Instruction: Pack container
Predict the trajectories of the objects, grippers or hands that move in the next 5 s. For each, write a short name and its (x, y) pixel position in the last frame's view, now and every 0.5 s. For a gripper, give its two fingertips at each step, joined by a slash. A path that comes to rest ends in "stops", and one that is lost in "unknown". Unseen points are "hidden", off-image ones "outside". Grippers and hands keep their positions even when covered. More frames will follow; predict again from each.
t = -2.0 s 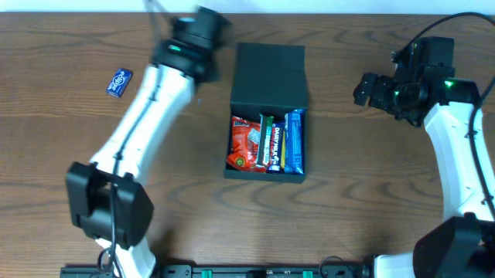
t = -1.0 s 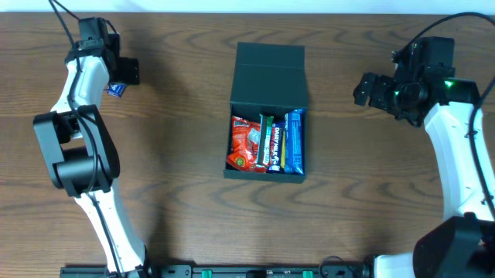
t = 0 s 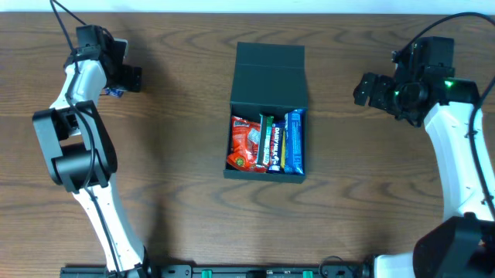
blue Eclipse gum pack: (119, 82) (118, 83) (119, 83) (170, 96) (222, 109) (242, 120) (243, 129) (244, 138) (237, 137) stops
robot's left gripper: (104, 74)/(136, 79) (108, 77)/(130, 80) (113, 78)/(126, 79) (112, 78)/(124, 76) (217, 82)/(230, 82) (239, 131)/(253, 132) (242, 132)/(259, 134) (236, 115)/(259, 118) (193, 65)/(215, 63) (206, 67)/(223, 65) (219, 69)/(220, 69)
robot's right gripper: (356, 92)/(392, 104) (356, 92)/(392, 104) (356, 92)/(392, 104) (356, 92)/(392, 104) (356, 92)/(392, 104) (356, 92)/(392, 104) (356, 92)/(392, 104) (356, 92)/(392, 104) (356, 92)/(392, 104) (357, 85)/(392, 98) (365, 82)/(369, 85)

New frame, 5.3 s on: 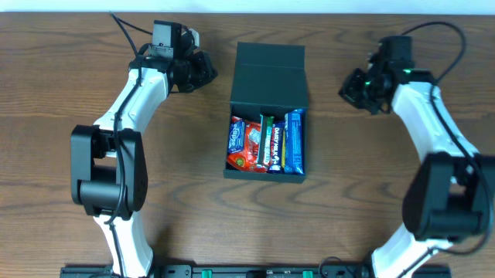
dark green box with hinged lid: (268, 113) (268, 113) (268, 113) (267, 110) (265, 105) (264, 92) (266, 97) (268, 117) (267, 140) stops
robot's left gripper: (217, 71)/(217, 70) (225, 78)/(226, 77) (229, 72)/(230, 72) (230, 75)/(230, 75) (232, 64)/(232, 63) (237, 55)/(237, 55) (235, 51)/(236, 51) (234, 75)/(235, 75) (231, 80)/(232, 81) (234, 77)/(234, 77) (213, 57)/(247, 71)
robot's right gripper: (343, 95)/(343, 95) (312, 91)/(312, 91) (307, 85)/(307, 85) (297, 82)/(297, 82) (293, 79)/(293, 79) (295, 67)/(295, 67) (305, 69)/(305, 69) (315, 87)/(315, 87) (323, 89)/(323, 89) (340, 68)/(345, 67) (330, 55)/(368, 42)

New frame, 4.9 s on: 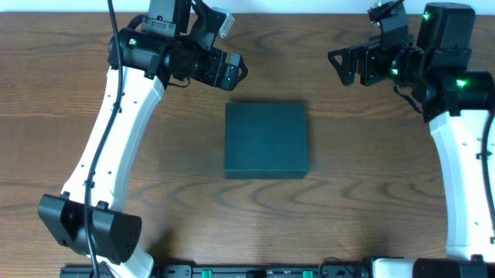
robot's left gripper: (213, 57)/(247, 71) (213, 58)/(247, 71) (210, 58)/(244, 71) (160, 48)/(207, 61) (101, 119)/(151, 118) (89, 170)/(136, 161) (104, 172)/(146, 163) (111, 181)/(150, 172) (116, 177)/(152, 168) stops

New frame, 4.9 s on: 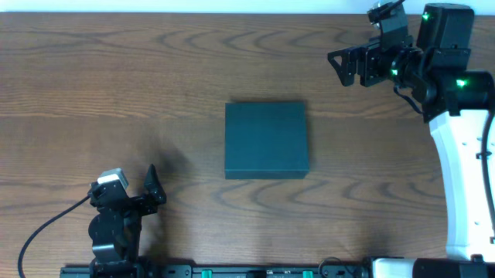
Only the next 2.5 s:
robot's right gripper: (330, 56)/(368, 43) (325, 61)/(364, 47) (321, 159)/(361, 134) (312, 192)/(346, 168) (307, 198)/(339, 172) (307, 198)/(339, 172)

